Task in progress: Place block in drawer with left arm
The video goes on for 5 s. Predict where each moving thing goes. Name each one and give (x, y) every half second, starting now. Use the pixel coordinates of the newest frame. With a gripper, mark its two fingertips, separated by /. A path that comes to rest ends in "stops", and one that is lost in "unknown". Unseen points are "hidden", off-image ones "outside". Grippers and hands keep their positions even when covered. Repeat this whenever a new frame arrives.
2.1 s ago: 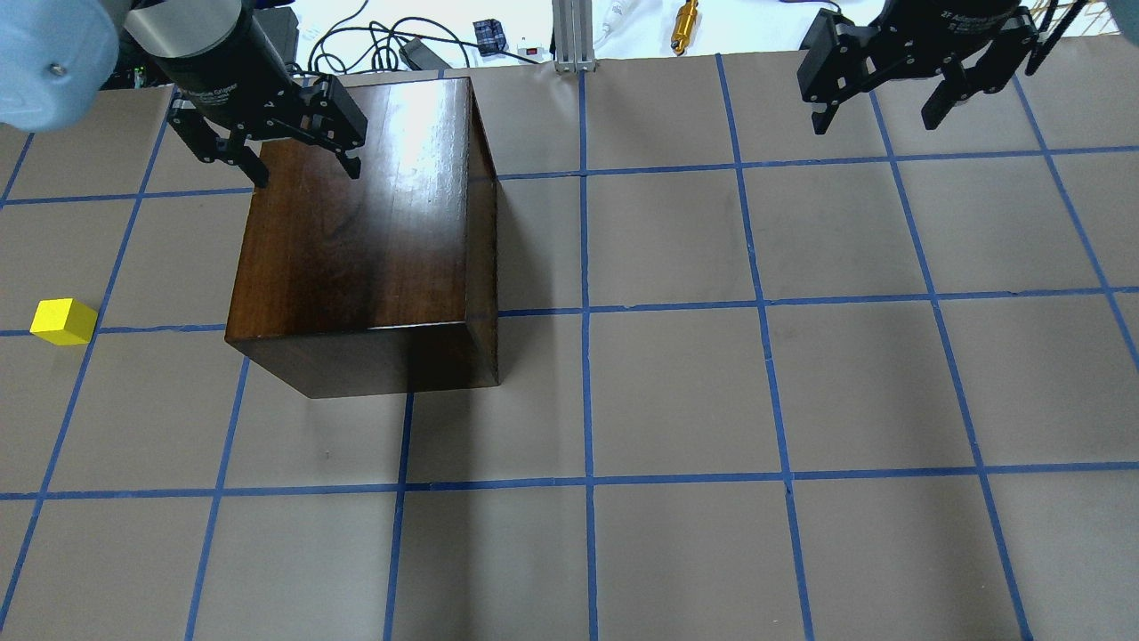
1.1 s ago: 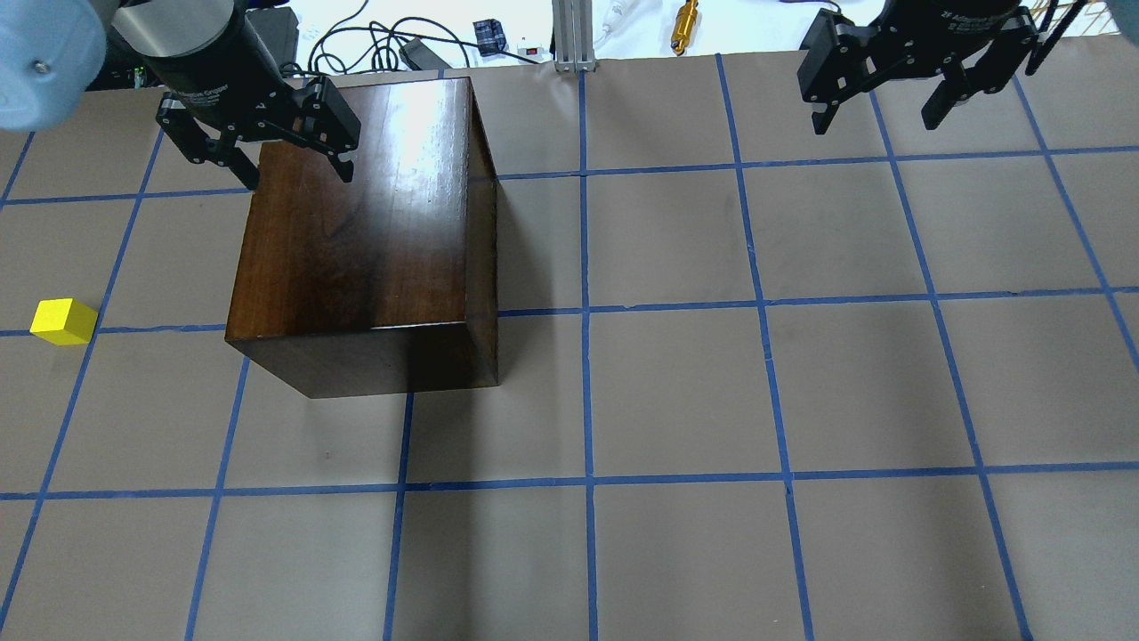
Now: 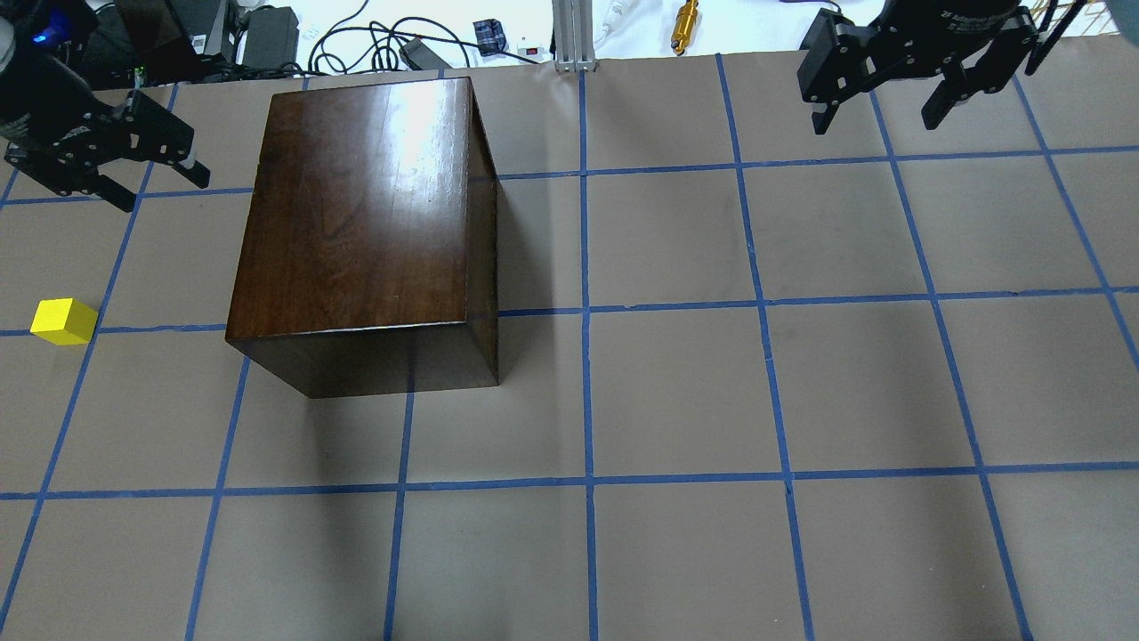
robot's left gripper: (137, 203)/(207, 181) (155, 223)/(206, 202) (178, 236)/(222, 220) (184, 245)/(231, 229) (192, 250)/(240, 232) (201, 253)/(248, 235) (215, 250)/(261, 235) stops

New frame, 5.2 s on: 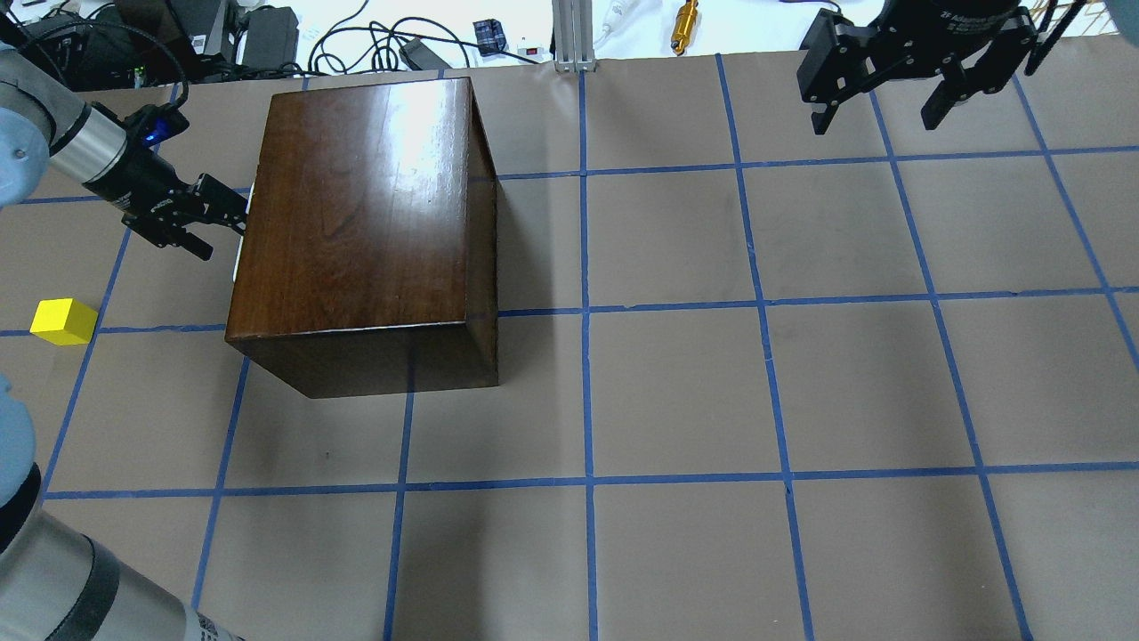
wooden drawer with metal handle: (351, 233) (339, 235) (325, 236) (309, 237) (297, 239) (286, 239) (278, 239) (271, 240) (263, 241) stops
robot's left gripper: (212, 256)/(258, 241) (200, 259)/(246, 243) (186, 262)/(231, 244) (171, 266)/(216, 246) (159, 269)/(204, 249) (150, 268)/(194, 249) (142, 271)/(187, 252) (130, 273)/(174, 254) (125, 274)/(169, 254) (114, 276)/(157, 256) (99, 270)/(144, 251)

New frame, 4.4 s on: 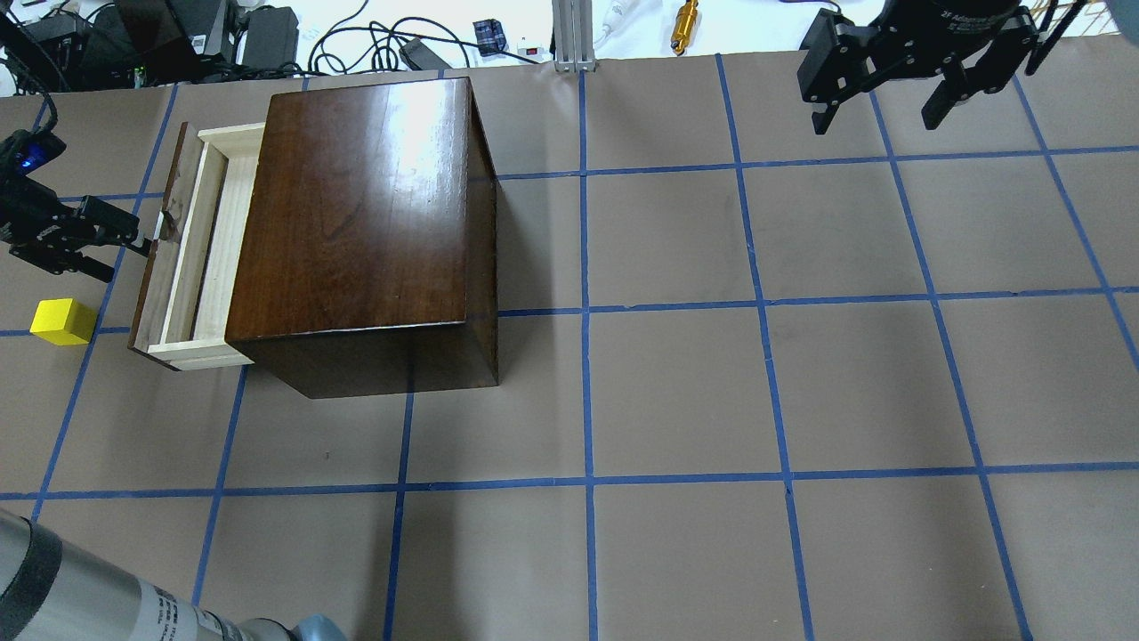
robot's left gripper: (115, 276)/(158, 256) (105, 273)/(149, 253) (60, 253)/(110, 238) (3, 239)/(50, 255) (5, 243)/(25, 285) (42, 262)/(39, 315) (42, 280)/(35, 334) (50, 289)/(39, 343) (57, 299)/(46, 351) (68, 300)/(57, 351) (72, 310)/(64, 347)

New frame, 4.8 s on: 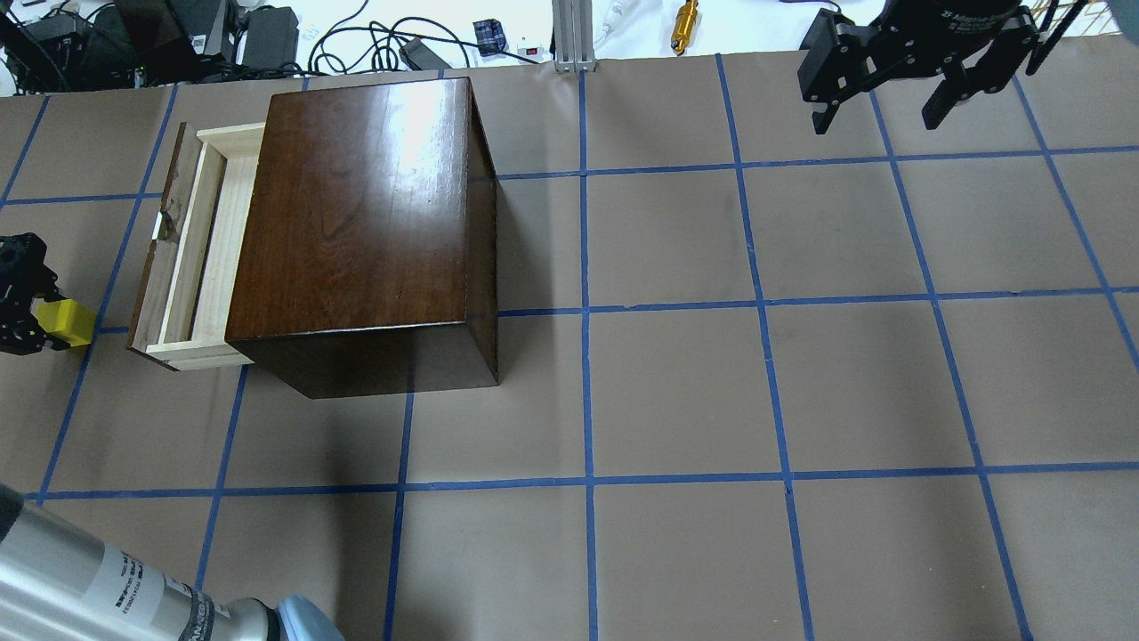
yellow block: (66, 322) (53, 312) (40, 302) (27, 292) (79, 250) (134, 206) (169, 188) (185, 197) (200, 206) (212, 218) (222, 231)
robot's left gripper: (71, 305)/(60, 350) (73, 314)/(66, 344) (72, 313)/(65, 343) (40, 286)/(32, 318) (47, 218)/(37, 252) (121, 176)/(111, 211) (194, 180)/(186, 213) (208, 193)/(199, 226) (213, 201)/(204, 233) (223, 206)/(215, 239) (225, 204)/(215, 245)

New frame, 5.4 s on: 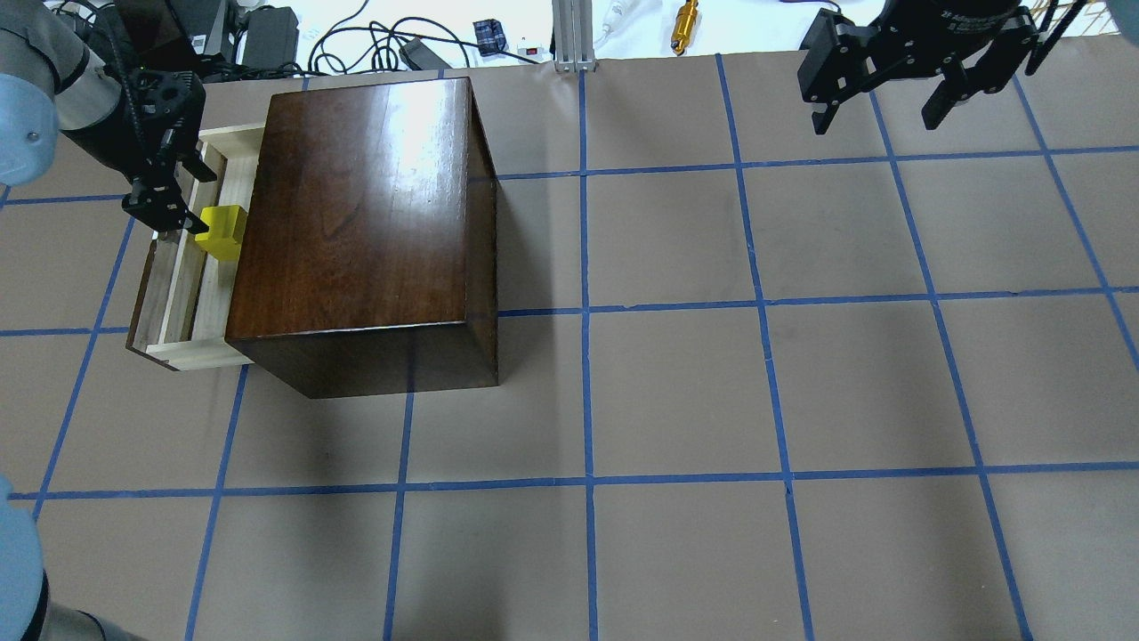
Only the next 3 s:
robot's left gripper: (214, 187)/(205, 235) (168, 131)/(178, 182) (190, 122)/(233, 164) (217, 132)/(287, 158) (258, 145)/(340, 155) (255, 154)/(341, 154) (253, 161)/(340, 159)

